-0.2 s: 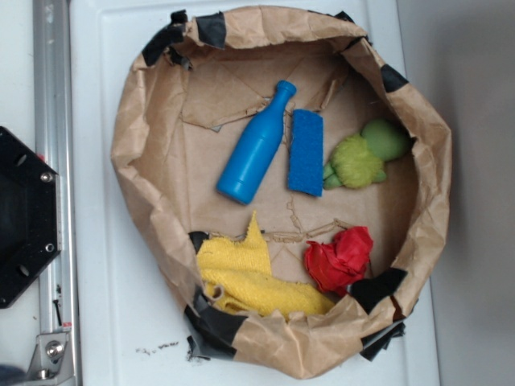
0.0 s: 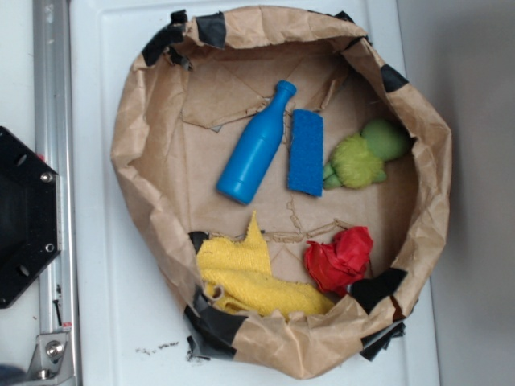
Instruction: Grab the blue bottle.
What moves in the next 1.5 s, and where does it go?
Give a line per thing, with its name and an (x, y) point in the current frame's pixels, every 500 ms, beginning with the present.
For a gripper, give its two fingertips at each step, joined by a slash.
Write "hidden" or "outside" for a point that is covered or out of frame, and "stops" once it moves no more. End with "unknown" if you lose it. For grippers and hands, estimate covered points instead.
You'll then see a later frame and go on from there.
black robot gripper: outside (24, 153)/(85, 153) (154, 123)/(213, 138) (235, 128)/(278, 148)

